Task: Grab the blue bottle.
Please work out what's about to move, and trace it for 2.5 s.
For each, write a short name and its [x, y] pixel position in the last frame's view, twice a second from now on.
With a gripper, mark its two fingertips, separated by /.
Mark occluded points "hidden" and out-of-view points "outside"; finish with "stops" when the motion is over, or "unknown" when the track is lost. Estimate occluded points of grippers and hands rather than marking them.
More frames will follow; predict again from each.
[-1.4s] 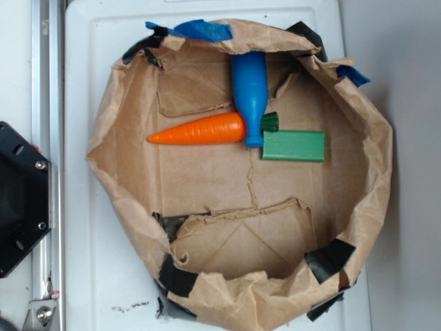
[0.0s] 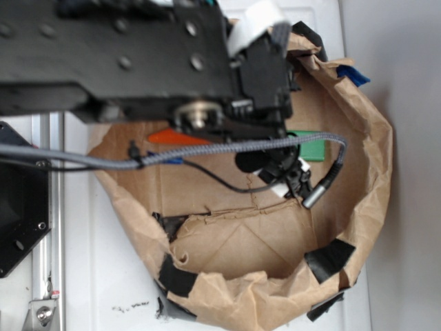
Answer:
blue bottle: hidden hidden [254, 92] [260, 93] [252, 105] [250, 138]
orange toy carrot: [214, 130] [214, 130] [214, 129] [213, 128] [206, 132] [205, 131]
green block: [294, 146] [294, 146] [294, 146] [294, 148] [293, 154] [292, 157]
robot's right gripper: [223, 107]/[278, 154] [241, 95]/[299, 127] [229, 58]/[285, 84] [233, 54]/[283, 79] [236, 62]/[278, 92] [254, 86]/[281, 140]

